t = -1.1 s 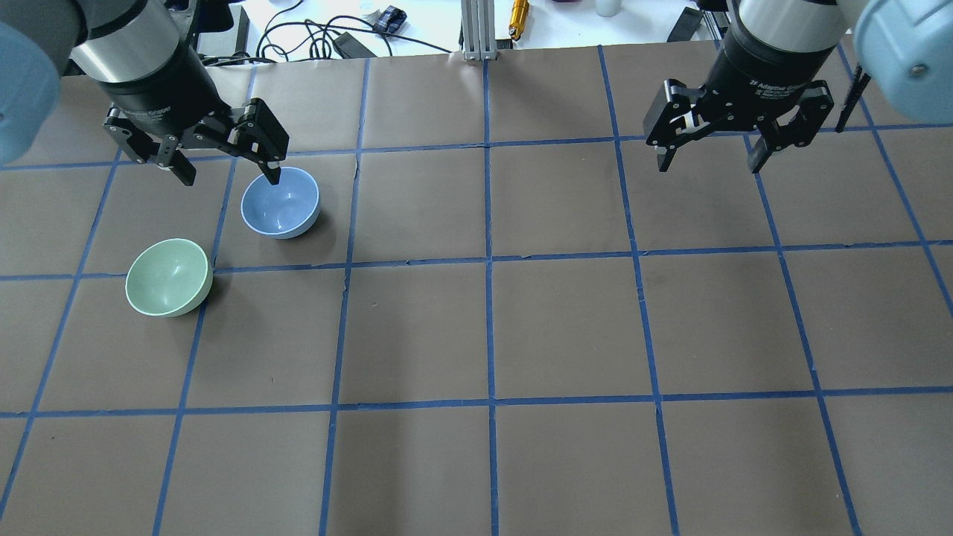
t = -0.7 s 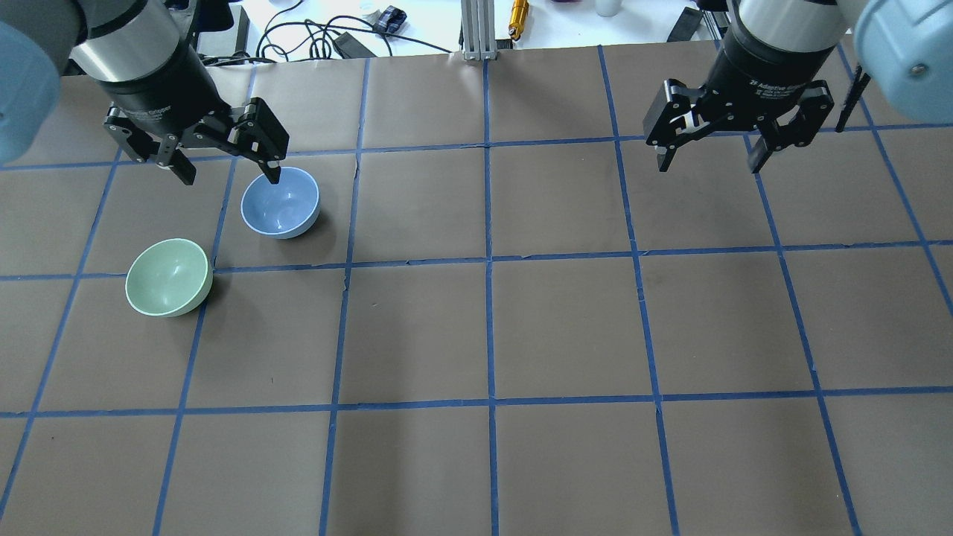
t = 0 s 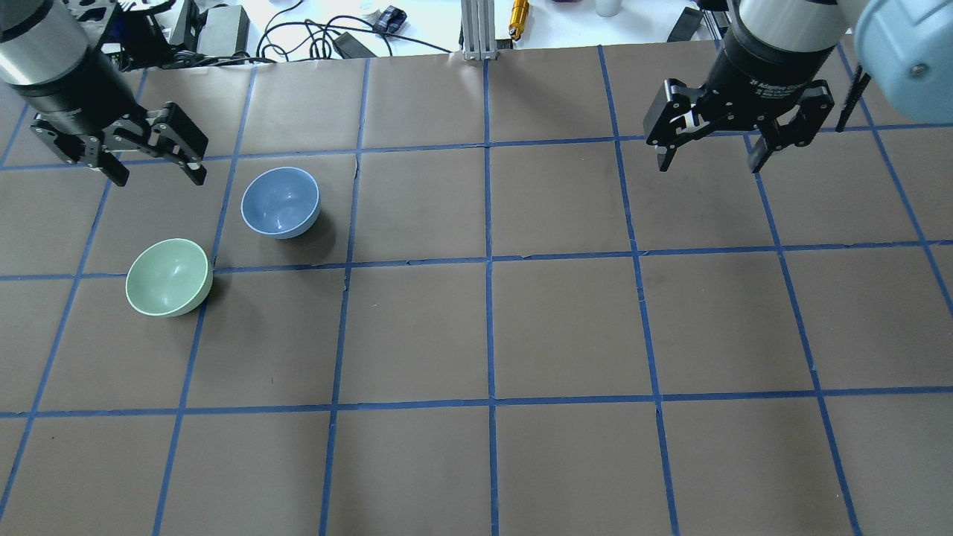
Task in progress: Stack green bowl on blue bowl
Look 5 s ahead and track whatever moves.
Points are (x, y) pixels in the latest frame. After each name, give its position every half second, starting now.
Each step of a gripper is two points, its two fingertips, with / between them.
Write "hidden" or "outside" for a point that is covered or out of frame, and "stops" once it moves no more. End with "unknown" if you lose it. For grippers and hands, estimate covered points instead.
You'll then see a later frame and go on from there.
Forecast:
green bowl: (168, 278) (168, 278) (168, 278) (168, 278) (168, 278) (165, 276) (157, 257) (177, 191) (246, 173) (267, 176) (270, 180)
robot's left gripper: (131, 181)/(203, 180) (58, 206)/(119, 205) (66, 232)/(121, 230) (98, 263)/(148, 263) (116, 279)/(161, 280) (134, 281)/(149, 281) (117, 263)/(119, 263) (146, 187)/(148, 187) (216, 176)/(219, 176) (235, 181)/(238, 181) (239, 184)/(241, 184)

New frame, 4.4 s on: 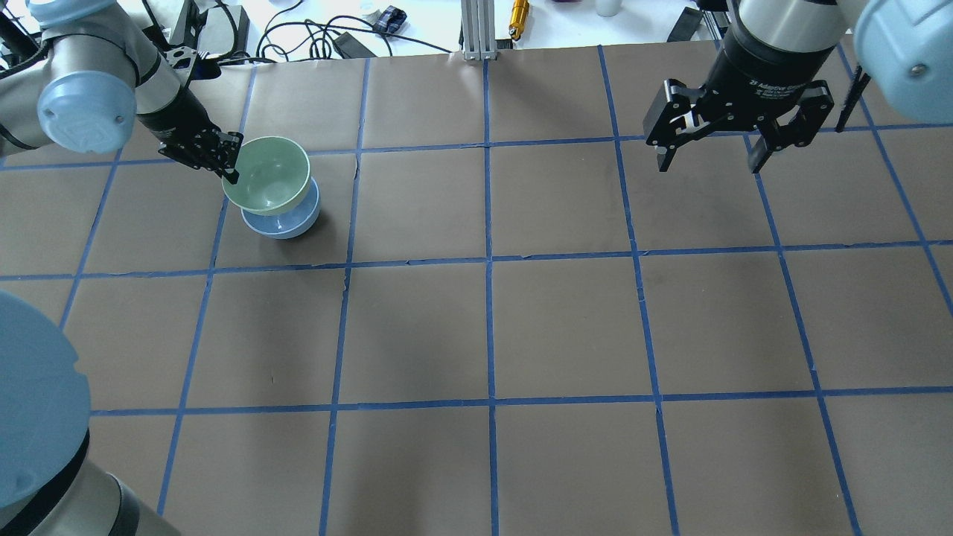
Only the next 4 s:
green bowl: (267, 176) (270, 180) (273, 184) (274, 193) stops
robot's left gripper: (234, 180)/(236, 180) (239, 183)/(241, 183) (240, 188)/(242, 188) (242, 196)/(244, 196) (241, 196)/(244, 196) (221, 187)/(253, 187) (216, 160)/(269, 157) (208, 150)/(279, 145) (200, 163)/(276, 156)

